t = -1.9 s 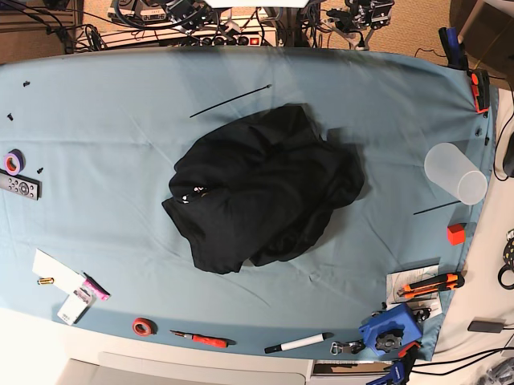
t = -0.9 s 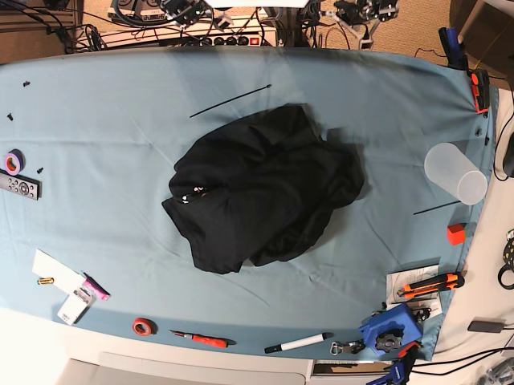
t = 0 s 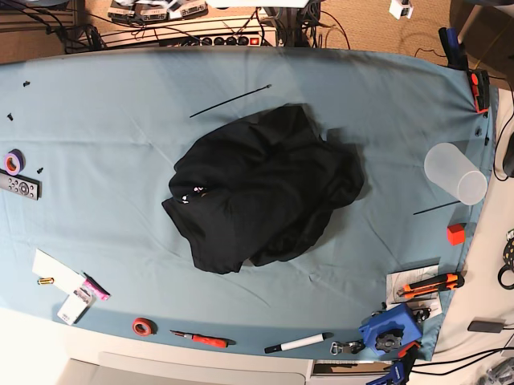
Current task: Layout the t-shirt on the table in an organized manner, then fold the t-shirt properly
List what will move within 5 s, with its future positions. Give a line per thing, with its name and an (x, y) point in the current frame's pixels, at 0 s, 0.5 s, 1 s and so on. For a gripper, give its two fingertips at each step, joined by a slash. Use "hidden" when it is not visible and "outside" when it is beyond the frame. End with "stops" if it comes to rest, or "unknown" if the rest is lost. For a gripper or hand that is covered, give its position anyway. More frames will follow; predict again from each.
robot's left gripper: outside (391, 24)/(391, 24) (407, 93)/(407, 93) (353, 135)/(340, 125) (321, 158)/(313, 146) (315, 162)/(311, 150) (342, 198)/(342, 198) (343, 217)/(343, 217) (317, 159)/(302, 136) (317, 172)/(301, 150) (317, 184)/(308, 176)
robot's right gripper: outside outside (146, 55)/(145, 55) (141, 85)/(121, 98) (130, 114)/(110, 125) (123, 115)/(102, 126) (123, 118)/(102, 128) (119, 118)/(98, 129) (116, 122)/(94, 132) stops

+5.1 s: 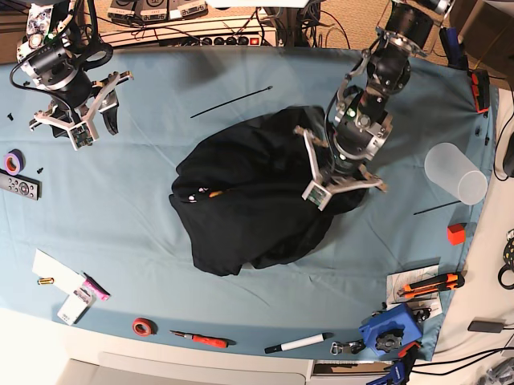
black t-shirt: (266, 192) (277, 199) (292, 197) (306, 196) (310, 196) (310, 196) (310, 196) (311, 197) (307, 198) (289, 207) (272, 217)
robot's left gripper: (322, 187)/(321, 186) (380, 254)/(378, 253) (438, 259)/(436, 259) (420, 254)/(396, 245) (309, 192)/(299, 169) (305, 190)/(295, 170) (311, 198)/(310, 197) (397, 246)/(396, 246) (399, 229)/(398, 228) (395, 224)/(394, 224) (394, 214)/(393, 214)
robot's right gripper: (116, 122)/(94, 132) (116, 122)/(94, 132) (116, 131)/(94, 141) (115, 131)/(94, 141) (115, 131)/(94, 140) (115, 130)/(94, 140) (116, 130)/(94, 140) (178, 124)/(157, 135) (220, 139)/(201, 150) (231, 171)/(230, 172) (141, 317)/(139, 317)

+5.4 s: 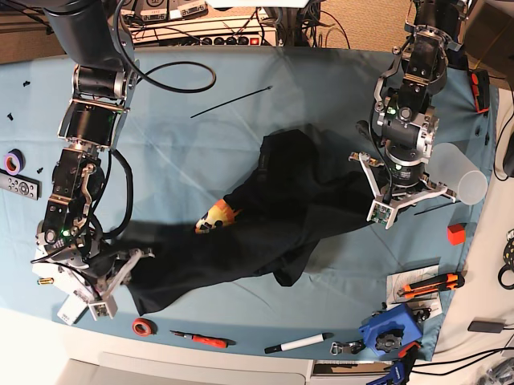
black t-shirt: (259, 225) (254, 225) (252, 225) (252, 225) (249, 221) (246, 211) (247, 204) (245, 203) (243, 202) stops
robot's left gripper: (394, 214)/(393, 214) (394, 214)/(393, 214) (394, 214)/(393, 214) (387, 216)/(386, 215) (387, 216)/(386, 215) (386, 217)/(385, 217) (386, 217)/(385, 216) (380, 216)/(379, 215) stops
robot's right gripper: (133, 271)/(127, 272) (124, 265)/(108, 265) (166, 201)/(153, 206) (132, 292)/(116, 294) (163, 228)/(157, 229) (159, 194)/(157, 194) (138, 197)/(129, 201) (116, 257)/(97, 258) (167, 243)/(150, 246) (155, 241)/(137, 244) (138, 256)/(137, 256)

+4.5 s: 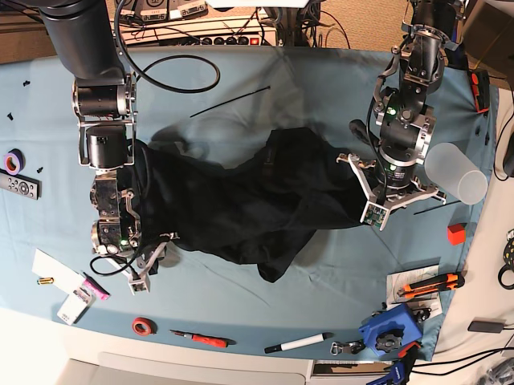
black t-shirt: (243, 202) (241, 203) (221, 217) (210, 245) (199, 309) (218, 267) (231, 244) (234, 239) stops
robot's left gripper: (379, 218)/(378, 217) (379, 218)/(378, 217) (377, 225)/(376, 224) (359, 314)/(358, 314) outside (346, 280)/(345, 279) (344, 187)/(343, 186) (347, 232)/(346, 232) (359, 223)/(341, 205) (345, 206)/(335, 184) (334, 202)/(330, 193)
robot's right gripper: (155, 241)/(137, 244) (138, 256)/(137, 256) (96, 309)/(95, 309) (60, 335)/(59, 334) outside (81, 305)/(80, 305) (105, 240)/(104, 240) (105, 223)/(103, 223) stops

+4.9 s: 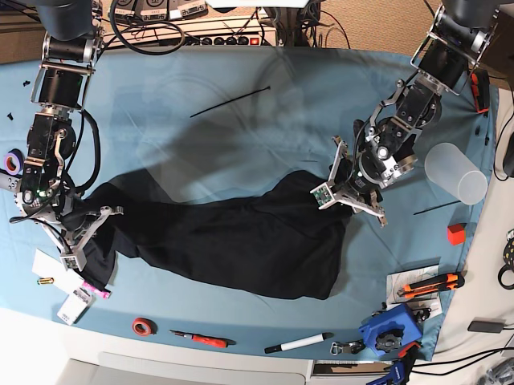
black t-shirt: (233, 240) (228, 237) (217, 220) (204, 191) (201, 188) (204, 205) (209, 306) (196, 324) (203, 303) (225, 269) (230, 243)
robot's left gripper: (338, 206)/(331, 193) (340, 198)/(339, 197) (364, 183)/(362, 182) (364, 116)/(363, 115) (361, 108)/(359, 107) (344, 227)/(342, 226) outside outside (371, 365)/(369, 365) (343, 264)/(342, 263) (343, 191)/(341, 190)
robot's right gripper: (102, 222)/(101, 222) (91, 211)/(90, 211) (68, 211)/(67, 211) (53, 143)/(52, 142) (36, 133)/(36, 133) (67, 215)/(66, 215) (52, 378)/(51, 378) outside (77, 350)/(76, 350) (94, 288)/(94, 287) (106, 228)/(105, 227)

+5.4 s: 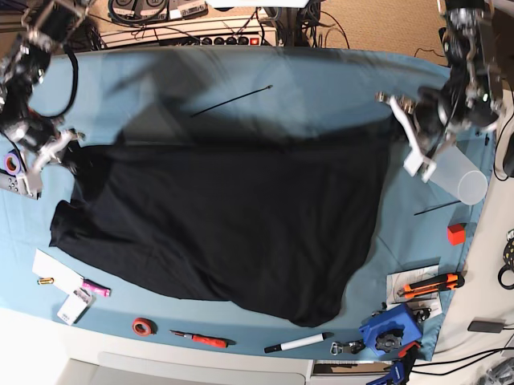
black t-shirt: (225, 223) (216, 185) (217, 166) (218, 167) (217, 175) (215, 183) (215, 190) stops
robot's left gripper: (378, 143)/(377, 142) (393, 86)/(392, 85) (390, 66)/(388, 65) (393, 62)/(391, 61) (387, 117)/(385, 116) (382, 153)/(380, 152) (363, 193)/(362, 192) (365, 204)/(364, 203) (371, 211)/(355, 202) (412, 194)/(394, 186) (460, 162)/(442, 157)
robot's right gripper: (96, 166)/(95, 167) (62, 109)/(61, 110) (78, 88)/(77, 88) (81, 79)/(80, 79) (77, 80)/(75, 80) (81, 112)/(80, 112) (84, 142)/(83, 142) (89, 159)/(88, 159) (97, 168)/(87, 165) (42, 177)/(33, 173) (65, 124)/(52, 117)

